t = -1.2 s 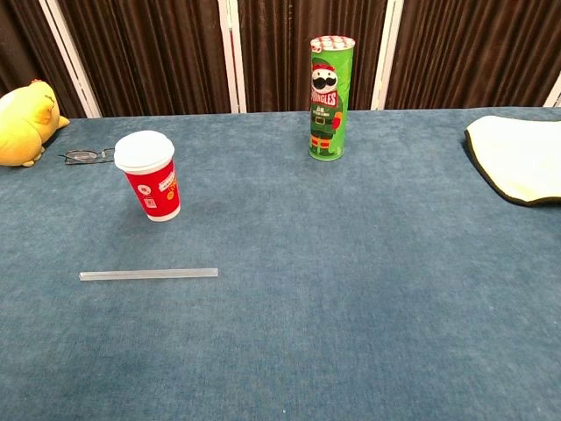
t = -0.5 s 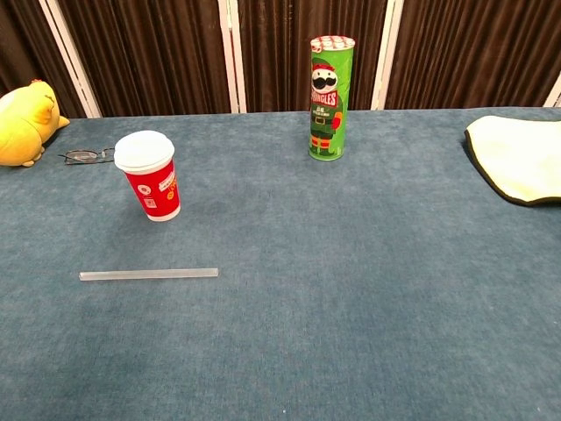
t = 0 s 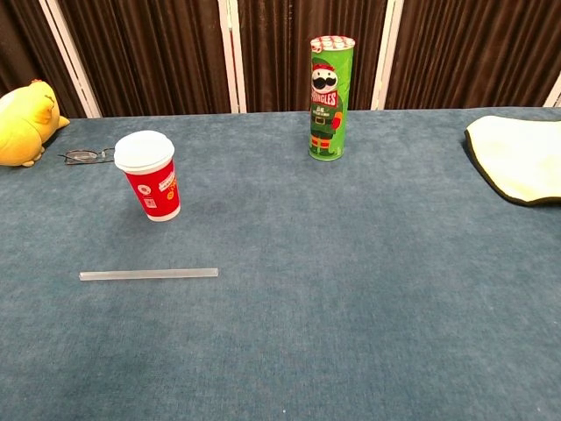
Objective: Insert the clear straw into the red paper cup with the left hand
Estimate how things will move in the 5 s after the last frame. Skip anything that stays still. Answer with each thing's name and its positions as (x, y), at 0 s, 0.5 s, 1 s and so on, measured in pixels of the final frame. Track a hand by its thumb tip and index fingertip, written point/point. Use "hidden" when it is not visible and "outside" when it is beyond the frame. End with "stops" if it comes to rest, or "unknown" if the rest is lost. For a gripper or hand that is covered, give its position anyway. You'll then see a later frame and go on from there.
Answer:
clear plastic straw: (149, 275) (149, 275) (149, 275) (149, 275) (149, 275) (149, 275) (150, 276) (163, 249) (192, 139) (168, 54) (119, 35)
left robot hand: outside outside (59, 265)/(75, 232) (127, 275)/(140, 251) (156, 277)/(161, 262) (156, 278)/(162, 265) (157, 284)/(163, 271) (169, 257)/(174, 244) (195, 148)/(196, 133) (176, 54)/(173, 39) (128, 29)/(123, 16)

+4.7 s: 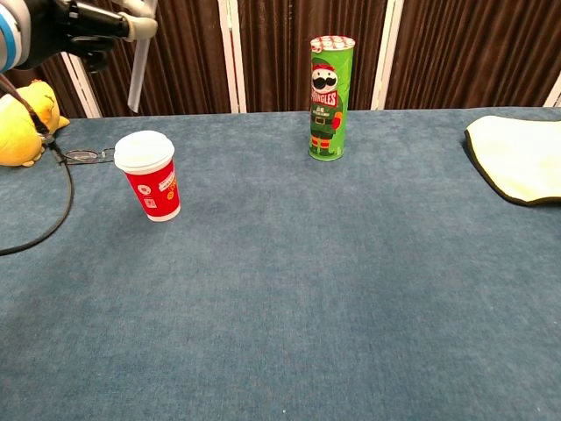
clear plastic straw: (144, 36) (102, 35) (110, 45) (131, 54) (134, 65) (135, 79) (136, 80) (136, 95) (134, 114) (130, 140) (137, 151)
left robot hand: (155, 28)/(151, 14) (110, 30)/(105, 17) (117, 40)/(113, 29) (137, 52)/(133, 40) (140, 67)/(136, 56) (143, 81)/(139, 70) (143, 81)/(140, 70) (145, 82)/(139, 66) (139, 78)/(131, 56) (101, 53)/(90, 26) (35, 73)/(7, 54)

